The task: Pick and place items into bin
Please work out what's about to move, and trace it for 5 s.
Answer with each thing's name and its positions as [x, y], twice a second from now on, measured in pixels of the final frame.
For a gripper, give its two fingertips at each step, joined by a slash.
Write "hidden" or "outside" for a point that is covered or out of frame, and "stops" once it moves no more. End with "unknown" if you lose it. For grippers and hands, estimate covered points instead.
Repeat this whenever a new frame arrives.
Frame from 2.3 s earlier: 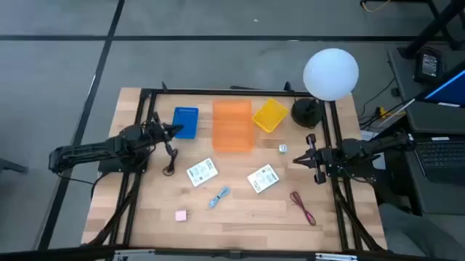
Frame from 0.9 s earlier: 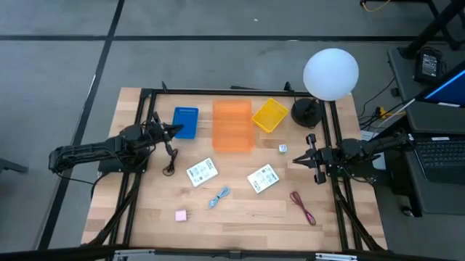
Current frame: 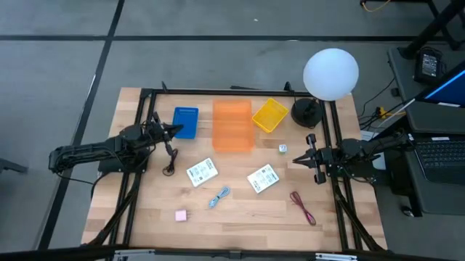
robot's left gripper: [184, 126]/[184, 126] [184, 126]/[184, 126] [184, 126]/[184, 126] [184, 126]/[184, 126] [184, 126]/[184, 126] [184, 126]/[184, 126] [186, 132]/[186, 132] [188, 139]/[188, 139] [191, 140]/[191, 140] [193, 138]/[193, 139] [194, 146]/[194, 146]
robot's right gripper: [294, 161]/[294, 161] [294, 161]/[293, 161] [294, 161]/[294, 161] [294, 161]/[294, 161] [294, 161]/[294, 161] [293, 161]/[293, 161] [293, 162]/[293, 162] [292, 164]/[292, 164] [291, 162]/[291, 162] [289, 153]/[289, 153] [278, 158]/[278, 158]

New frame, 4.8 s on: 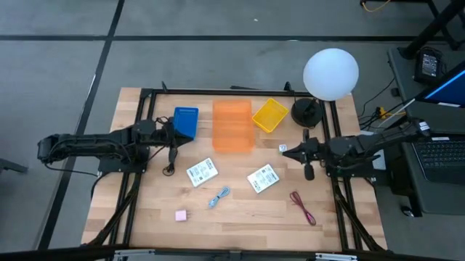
robot's right gripper: [283, 154]/[283, 154] [274, 159]/[274, 159] [271, 160]/[271, 160] [270, 151]/[270, 151] [277, 144]/[277, 144] [282, 150]/[285, 149] [279, 150]/[289, 146] stops

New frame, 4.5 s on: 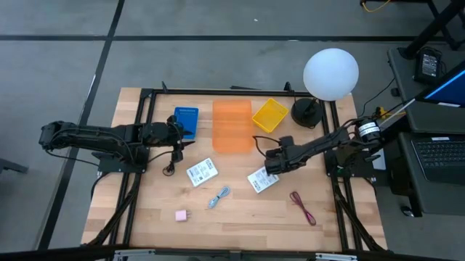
robot's right gripper: [282, 151]/[292, 150] [280, 150]/[290, 148] [278, 151]/[287, 148] [280, 150]/[284, 149] [282, 150]/[283, 150] [284, 144]/[285, 144] [285, 142]/[291, 139] [285, 137]/[293, 132] stops

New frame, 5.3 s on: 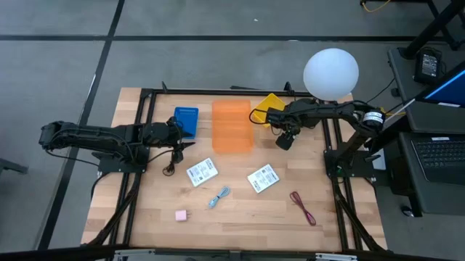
small green and white charger: hidden hidden hidden hidden [262, 136] [263, 136] [264, 135] [265, 135] [263, 133] [259, 130] [240, 128]
robot's left gripper: [194, 136]/[195, 143] [194, 137]/[195, 143] [194, 137]/[195, 143] [194, 137]/[195, 143] [194, 137]/[195, 143] [194, 137]/[195, 143] [194, 136]/[196, 142] [199, 131]/[200, 137] stops
robot's right gripper: [290, 139]/[295, 131] [289, 141]/[293, 134] [290, 139]/[292, 136] [282, 139]/[285, 135] [263, 140]/[265, 136] [264, 146]/[266, 142] [263, 139]/[265, 135] [266, 137]/[268, 133] [264, 139]/[266, 135] [258, 133]/[261, 130] [238, 131]/[241, 127]

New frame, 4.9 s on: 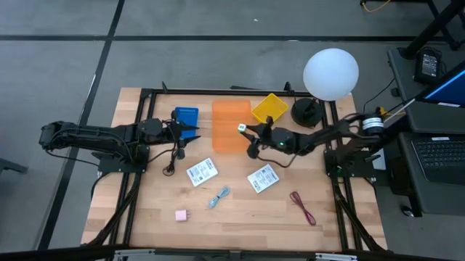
small green and white charger: [242, 128] [232, 125] [233, 119] [233, 120] [229, 124] stops
robot's left gripper: [199, 129]/[201, 136] [199, 129]/[201, 136] [199, 131]/[200, 138] [198, 132]/[199, 138] [198, 132]/[199, 139] [199, 135]/[200, 142] [202, 136]/[202, 144] [202, 136]/[202, 143] [207, 151]/[206, 158] [219, 165]/[217, 172] [233, 176]/[231, 182]
robot's right gripper: [242, 132]/[244, 128] [232, 128]/[235, 124] [233, 122]/[237, 118] [233, 123]/[237, 118] [231, 123]/[237, 115] [238, 130]/[243, 122] [249, 143]/[254, 136] [265, 147]/[270, 140] [272, 159]/[274, 156] [284, 165]/[284, 165] [282, 173]/[282, 173]

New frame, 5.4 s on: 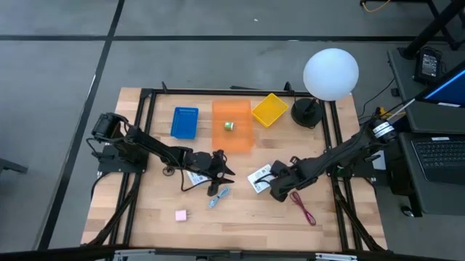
robot's left gripper: [235, 175]/[235, 182] [236, 174]/[235, 181] [236, 174]/[235, 181] [236, 174]/[236, 181] [236, 174]/[236, 181] [236, 173]/[236, 180] [235, 173]/[237, 179] [242, 174]/[245, 180] [244, 174]/[247, 179] [246, 177]/[250, 182] [247, 179]/[250, 185]

